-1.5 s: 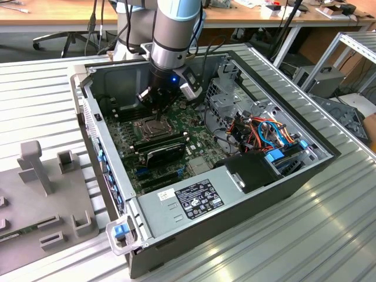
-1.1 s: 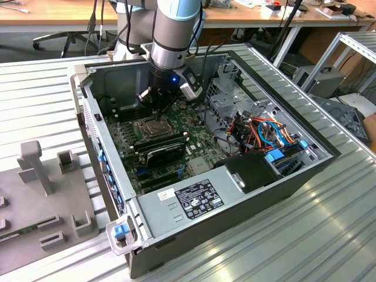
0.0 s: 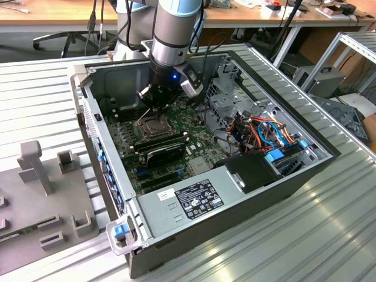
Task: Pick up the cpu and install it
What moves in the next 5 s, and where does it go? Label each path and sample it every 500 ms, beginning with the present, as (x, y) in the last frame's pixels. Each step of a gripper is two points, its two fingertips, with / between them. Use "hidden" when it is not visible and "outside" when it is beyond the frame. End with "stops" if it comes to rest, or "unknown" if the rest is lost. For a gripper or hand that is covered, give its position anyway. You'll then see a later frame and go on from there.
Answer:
gripper: (158, 114)/(157, 114) (158, 114)/(157, 114) (158, 111)/(158, 112) (158, 109)/(158, 109) (158, 107)/(158, 108) (159, 109)/(159, 109) (158, 110)/(158, 110) (153, 109)/(152, 110) (152, 103)/(152, 103) stops

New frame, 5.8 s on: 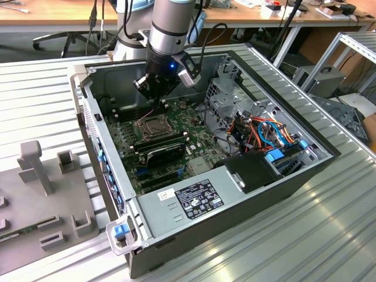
gripper: (154, 105)/(154, 105) (155, 106)/(154, 106) (155, 107)/(155, 107) (156, 108)/(156, 108) (156, 109)/(155, 109) (156, 110)/(156, 110) (156, 110)/(156, 110) stops

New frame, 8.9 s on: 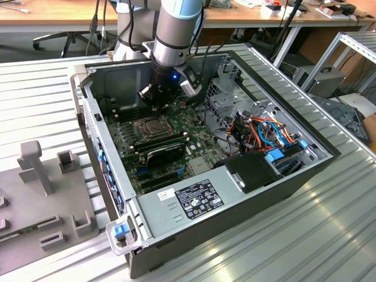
gripper: (156, 114)/(156, 114) (156, 113)/(156, 113) (157, 111)/(157, 111) (157, 110)/(157, 110) (158, 111)/(157, 111) (159, 112)/(159, 112) (160, 113)/(160, 113) (162, 113)/(161, 113) (163, 113)/(163, 113) (164, 115)/(164, 115) (167, 118)/(166, 118)

